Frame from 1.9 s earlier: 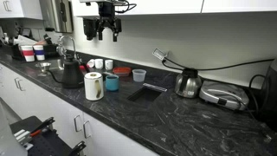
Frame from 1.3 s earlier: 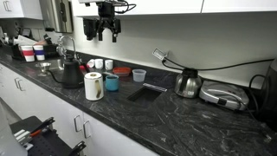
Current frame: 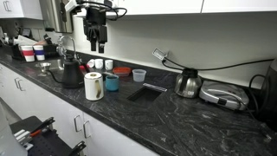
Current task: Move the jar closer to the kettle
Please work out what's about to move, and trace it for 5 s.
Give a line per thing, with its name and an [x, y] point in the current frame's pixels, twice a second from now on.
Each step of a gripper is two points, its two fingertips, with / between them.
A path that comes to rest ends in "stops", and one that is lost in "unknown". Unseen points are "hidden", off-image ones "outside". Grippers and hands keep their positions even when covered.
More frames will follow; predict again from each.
gripper: [101, 53]/[94, 51] [99, 60]/[92, 58] [98, 61]/[93, 59] [93, 69]/[96, 66] [92, 69]/[96, 67] [90, 71]/[96, 68] [85, 75]/[93, 70] [85, 75]/[93, 69] [89, 81]/[102, 75] [93, 84]/[107, 78] [93, 84]/[107, 78]

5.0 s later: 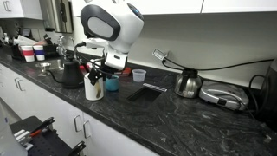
white jar with gold handle: [94, 86] [94, 86] [94, 86] [94, 86] [94, 86] [94, 86] [96, 85] [95, 85] [92, 84] [87, 80] [84, 77]
gripper: [93, 84]/[107, 78] [94, 82]/[110, 77] [88, 89]/[105, 87] [85, 87]/[102, 85] [85, 91]/[102, 89] [94, 90]/[106, 88] [98, 91]/[101, 91] [100, 90]/[103, 90] [94, 92]/[97, 91] [93, 85]/[97, 83] [91, 80]/[94, 79]

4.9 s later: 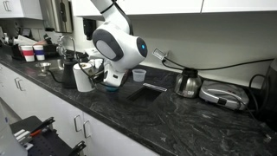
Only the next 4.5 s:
white jar with gold handle: [84, 77] [83, 75] [82, 73] [81, 77] [80, 81] [80, 83] stops
gripper: [91, 82]/[94, 80] [92, 76]/[95, 74] [89, 76]/[92, 74] [88, 76]/[90, 74] [89, 82]/[90, 80] [90, 82]/[90, 81] [90, 82]/[90, 81] [93, 81]/[94, 77] [94, 77]/[95, 71] unknown

